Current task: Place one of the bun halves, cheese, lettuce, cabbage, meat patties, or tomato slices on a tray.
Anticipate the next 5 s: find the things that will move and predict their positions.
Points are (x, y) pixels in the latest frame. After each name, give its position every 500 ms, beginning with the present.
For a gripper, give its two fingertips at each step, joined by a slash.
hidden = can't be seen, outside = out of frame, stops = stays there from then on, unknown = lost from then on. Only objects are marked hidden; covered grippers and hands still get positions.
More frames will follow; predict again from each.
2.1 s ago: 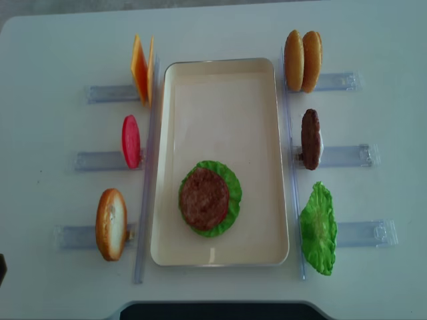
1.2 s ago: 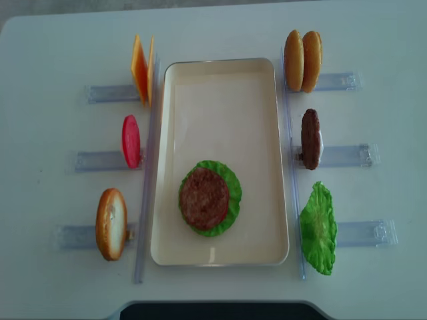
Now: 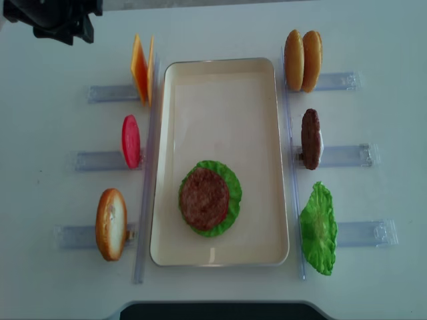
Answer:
orange cheese slice: (150, 71) (150, 71) (150, 71) (150, 71) (150, 71) (150, 71) (150, 71) (149, 73) (147, 64) (130, 46) (117, 64)
robot's left gripper: (53, 53)/(75, 50) (65, 48)/(85, 45) (121, 66)/(144, 64) (123, 60)/(147, 58) (132, 62)/(155, 59) (134, 73)/(157, 71) (134, 81)/(157, 80) (140, 86)/(142, 86) (136, 72)/(138, 72) (118, 50)/(121, 50) (89, 80)/(92, 80)

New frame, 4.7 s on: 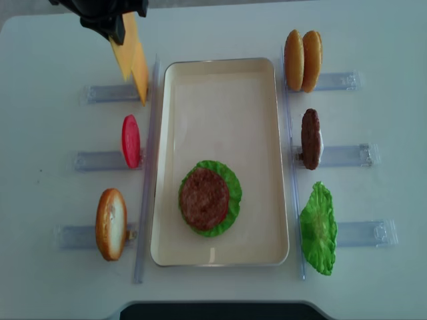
orange cheese slice: (123, 41) (114, 77) (104, 113) (116, 138) (192, 120) (171, 113) (174, 147) (178, 155) (183, 163) (184, 155) (194, 166)
robot's left gripper: (108, 48)/(111, 48) (85, 107)/(87, 107) (72, 172)/(75, 172) (112, 153)/(115, 153) (198, 131)/(199, 130) (173, 125)/(174, 124) (178, 152)/(178, 151) (180, 165)/(180, 164) (185, 175)/(186, 173) (185, 169)/(186, 167) (204, 179)/(205, 178)

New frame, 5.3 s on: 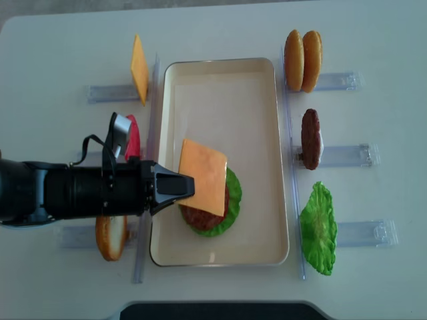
orange cheese slice: (202, 177) (202, 182) (201, 185) (201, 184) (202, 185) (204, 191) (204, 197) stops
robot's left gripper: (205, 184)/(206, 183) (206, 191)/(207, 190) (202, 195)/(211, 182) (204, 172)/(213, 154) (205, 192)/(215, 173) (191, 194)/(205, 176) (177, 166)/(194, 150) (55, 121)/(86, 119) (1, 119)/(35, 117) outside/(9, 173) outside/(22, 247)

